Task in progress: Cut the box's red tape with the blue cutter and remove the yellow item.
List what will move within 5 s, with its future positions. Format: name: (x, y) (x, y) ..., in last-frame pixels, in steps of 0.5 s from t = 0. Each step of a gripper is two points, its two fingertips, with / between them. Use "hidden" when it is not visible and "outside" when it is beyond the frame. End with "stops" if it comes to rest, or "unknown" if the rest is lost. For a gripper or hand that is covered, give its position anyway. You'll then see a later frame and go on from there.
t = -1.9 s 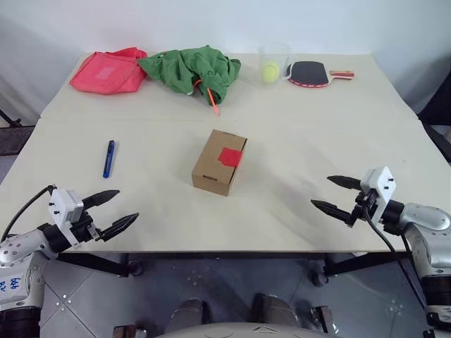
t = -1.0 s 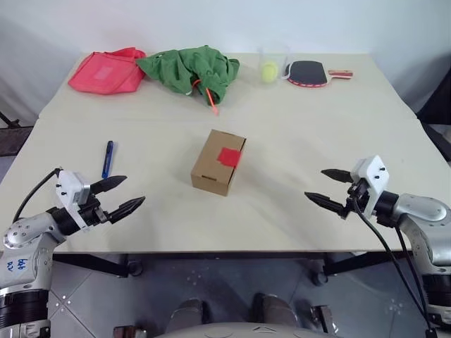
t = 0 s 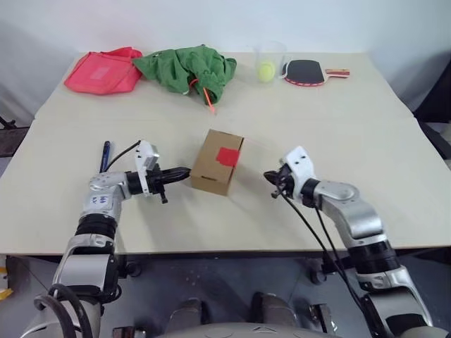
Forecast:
cardboard box with red tape: (217, 162) (218, 172) (219, 180) (221, 180) (222, 179) (225, 179) (227, 179) (227, 179) (227, 179) (220, 179) (223, 178)
blue cutter: (104, 160) (103, 161) (102, 161) (103, 160) (104, 160) (106, 158) (109, 157) (109, 157) (109, 157) (104, 165) (156, 195)
left gripper: (190, 170)/(191, 173) (203, 186)/(204, 189) (208, 197)/(208, 199) (190, 183)/(190, 186) (165, 169)/(168, 174) (132, 164)/(139, 168) (99, 160)/(110, 163) (101, 165)/(114, 165) (105, 167)/(112, 168) (100, 177)/(103, 179) (145, 203)/(146, 206)
right gripper: (265, 173)/(264, 175) (250, 171)/(250, 174) (246, 170)/(245, 173) (271, 167)/(269, 171) (292, 163)/(287, 175) (298, 156)/(290, 178) (303, 149)/(294, 181) (301, 151)/(293, 182) (300, 152)/(292, 184) (302, 150)/(293, 182) (276, 160)/(270, 198)

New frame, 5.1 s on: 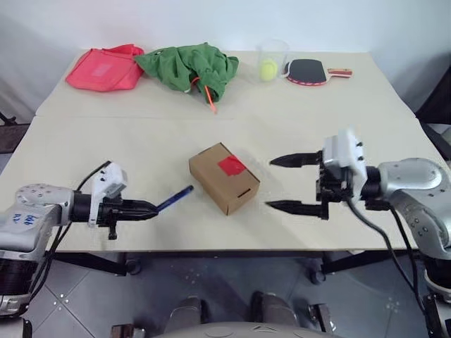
cardboard box with red tape: (224, 178) (220, 178) (220, 177) (214, 174) (221, 170) (216, 171) stops
blue cutter: (170, 202) (164, 226) (161, 230) (163, 232) (167, 231) (164, 236) (161, 238) stops
left gripper: (157, 208)/(157, 212) (152, 224)/(150, 231) (151, 226)/(149, 233) (154, 228)/(152, 235) (156, 227)/(155, 234) (154, 232)/(152, 239) (151, 234)/(149, 241) stops
right gripper: (269, 163)/(264, 203) (218, 210)/(217, 225) (194, 227)/(192, 230) (180, 225)/(183, 233) (190, 223)/(192, 231) (186, 230)/(188, 237) (185, 233)/(188, 240) (181, 234)/(185, 241) (182, 237)/(184, 241) (174, 236)/(176, 241) (162, 236)/(164, 241)

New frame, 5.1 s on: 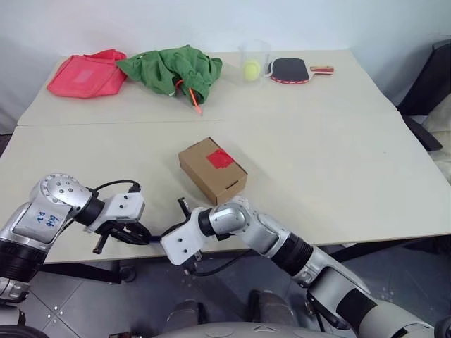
blue cutter: (161, 239) (168, 235) (172, 191) (184, 144) (196, 136) (199, 135) (202, 132) (207, 127) (221, 115) (256, 110) (259, 121)
left gripper: (151, 236)/(149, 243) (159, 233)/(156, 241) (162, 192)/(162, 198) (175, 145)/(175, 153) (191, 135)/(191, 146) (195, 135)/(193, 148) (193, 133)/(192, 147) (185, 129)/(192, 148) (163, 115)/(179, 147) (173, 133)/(181, 154) (198, 150)/(199, 153)
right gripper: (159, 237)/(161, 242) (169, 213)/(171, 220) (224, 144)/(217, 173) (236, 111)/(220, 131) (213, 117)/(197, 131) (207, 127)/(192, 139) (201, 131)/(197, 136) (209, 125)/(206, 129) (223, 113)/(221, 118) (258, 108)/(255, 113) (259, 120)/(256, 125)

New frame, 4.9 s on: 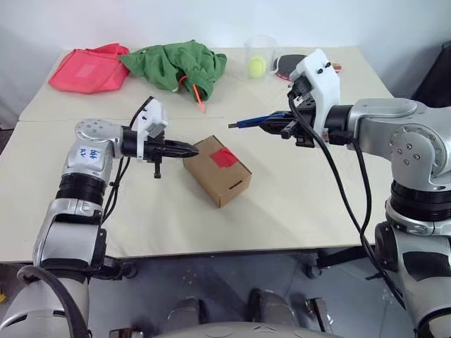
blue cutter: (261, 120) (251, 122) (249, 130) (244, 130) (242, 129) (244, 138) (245, 142) (246, 143) (250, 145) (253, 146) (259, 151)
left gripper: (198, 149)/(199, 152) (199, 153)/(199, 156) (202, 152)/(201, 155) (203, 153)/(202, 156) (204, 153)/(202, 156) (204, 154)/(202, 156) (204, 155)/(203, 157) stops
right gripper: (261, 120)/(259, 125) (251, 121)/(248, 127) (246, 130)/(243, 135) (242, 130)/(239, 135) (240, 128)/(237, 134) (242, 137)/(240, 142) (244, 141)/(242, 145) (247, 142)/(245, 148) (252, 145)/(249, 150) (256, 146)/(254, 154) (264, 151)/(262, 158)

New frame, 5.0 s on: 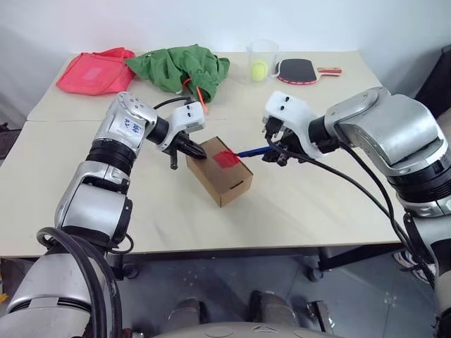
blue cutter: (259, 151) (266, 159) (257, 153) (261, 138) (291, 137) (314, 162) (311, 169) stops
left gripper: (207, 156)/(206, 158) (206, 156)/(204, 158) (205, 156)/(204, 158) (206, 156)/(205, 158) (207, 156)/(206, 159) (206, 157)/(205, 160) (205, 157)/(203, 160) (201, 156)/(199, 159) (186, 159)/(185, 162) (179, 188)/(179, 190) (188, 186)/(187, 189)
right gripper: (264, 151)/(262, 158) (271, 160)/(270, 168) (260, 154)/(258, 161) (265, 138)/(263, 145) (296, 139)/(293, 145) (321, 158)/(314, 168) (329, 150)/(311, 170) (313, 146)/(294, 167) (274, 155)/(273, 158) (252, 164)/(251, 166) (260, 171)/(259, 174)

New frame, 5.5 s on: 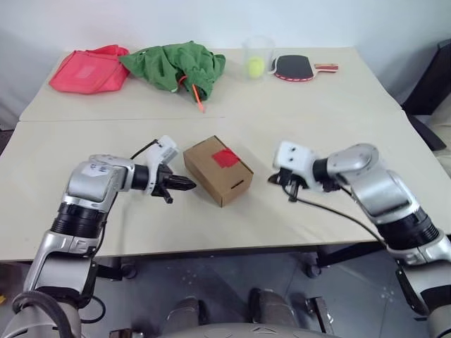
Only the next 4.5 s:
cardboard box with red tape: (218, 170) (221, 173) (225, 177) (237, 183) (236, 186) stops
left gripper: (196, 184)/(195, 187) (196, 182)/(196, 185) (203, 181)/(202, 183) (215, 188)/(214, 191) (209, 188)/(208, 190) (193, 173)/(193, 177) (213, 162)/(214, 175) (227, 154)/(231, 175) (227, 163)/(228, 173) (230, 172)/(229, 175)
right gripper: (268, 178)/(268, 181) (264, 171)/(264, 174) (248, 182)/(247, 184) (259, 187)/(258, 190) (264, 184)/(262, 189) (284, 155)/(278, 169) (282, 148)/(268, 171) (283, 139)/(262, 170) (283, 141)/(263, 171) (280, 142)/(259, 173)

